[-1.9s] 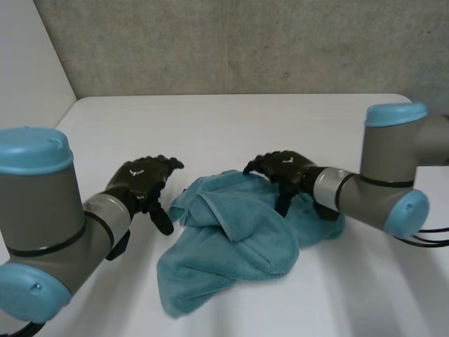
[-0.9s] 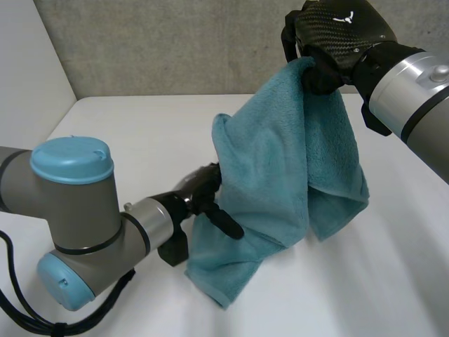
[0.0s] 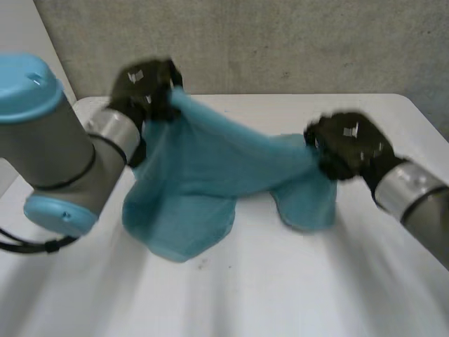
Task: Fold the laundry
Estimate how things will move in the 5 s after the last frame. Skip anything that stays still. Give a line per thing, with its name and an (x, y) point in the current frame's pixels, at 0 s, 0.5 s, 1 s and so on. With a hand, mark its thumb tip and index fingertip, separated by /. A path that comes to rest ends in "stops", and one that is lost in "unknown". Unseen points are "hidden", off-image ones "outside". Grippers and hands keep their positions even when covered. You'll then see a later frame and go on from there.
teal towel: (221, 177) (235, 200) (246, 219) (210, 105) (217, 197) (217, 202) (217, 207) (219, 208) (223, 202) (230, 186) (236, 169)
left robot hand: (173, 114)/(179, 90) (180, 194)/(191, 163) (184, 254)/(199, 218) (137, 22)/(145, 4) (199, 243)/(213, 209) (179, 231)/(194, 199) (158, 219)/(176, 189) (157, 211)/(171, 188) (137, 183)/(148, 158) (127, 173)/(136, 148) (122, 169)/(128, 144)
right robot hand: (323, 167)/(309, 142) (281, 208)/(255, 179) (240, 228)/(213, 204) (297, 32)/(295, 8) (326, 178)/(312, 156) (326, 179)/(312, 157) (326, 180)/(312, 157) (324, 186)/(310, 164) (354, 195)/(335, 171) (350, 197)/(332, 172) (336, 197)/(320, 172)

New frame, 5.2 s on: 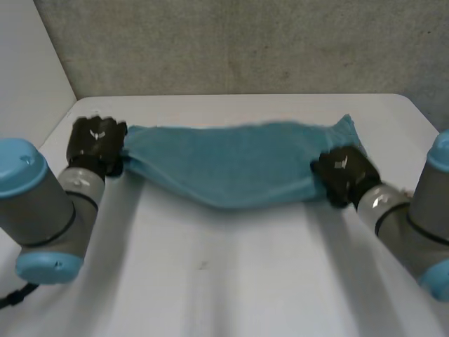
teal towel: (239, 161) (253, 184) (250, 185) (240, 185) (237, 185) (238, 169) (241, 128) (244, 87) (246, 95) (248, 136) (249, 176)
left robot hand: (119, 167)/(124, 143) (112, 175)/(117, 147) (95, 175)/(99, 146) (88, 176)/(91, 148) (88, 177)/(91, 149) (86, 156)/(89, 129) (78, 101)/(82, 77) (71, 46)/(76, 24) (75, 61)/(80, 39) (87, 123)/(93, 99) (99, 184)/(106, 159)
right robot hand: (330, 197)/(316, 172) (343, 185)/(310, 136) (348, 187)/(316, 156) (345, 216)/(325, 194) (342, 224)/(324, 203) (355, 193)/(338, 175) (390, 114)/(377, 102) (426, 35)/(416, 29) (427, 48)/(412, 37) (405, 121)/(380, 99) (383, 195)/(348, 161)

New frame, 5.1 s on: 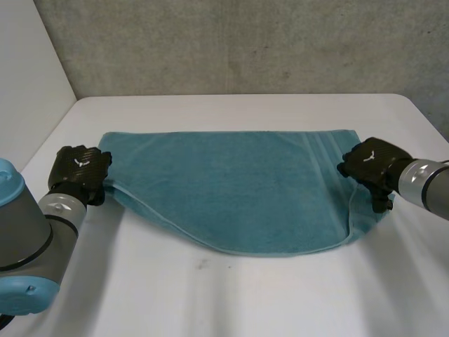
teal towel: (249, 185) (247, 184) (245, 192) (248, 205) (249, 199) (251, 193) (251, 191) (265, 192) (298, 197) (253, 200) (253, 200)
left robot hand: (101, 197)/(108, 171) (93, 202)/(100, 175) (80, 215)/(91, 184) (85, 219)/(101, 178) (100, 209)/(113, 157) (115, 198)/(126, 136) (121, 195)/(131, 129) (120, 194)/(130, 129) (116, 190)/(126, 124) (126, 188)/(136, 121) (186, 188)/(201, 121)
right robot hand: (379, 209)/(342, 173) (390, 209)/(360, 182) (422, 213)/(406, 179) (428, 227)/(420, 182) (419, 222)/(407, 180) (410, 217)/(394, 179) (407, 211)/(396, 186) (405, 185)/(397, 166) (396, 128)/(382, 98) (210, 208)/(183, 177) (310, 222)/(288, 167)

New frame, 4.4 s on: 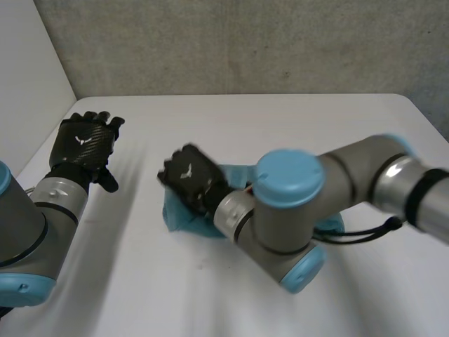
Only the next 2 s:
teal towel: (253, 200) (253, 200) (253, 199) (230, 197) (216, 203)
left robot hand: (114, 188)/(123, 121) (174, 188)/(188, 121) (184, 206)/(196, 143) (141, 199)/(150, 129) (152, 183)/(162, 114)
right robot hand: (189, 206)/(161, 179) (290, 219)/(267, 169) (332, 222)/(320, 195) (248, 191)/(226, 162) (218, 180)/(192, 122)

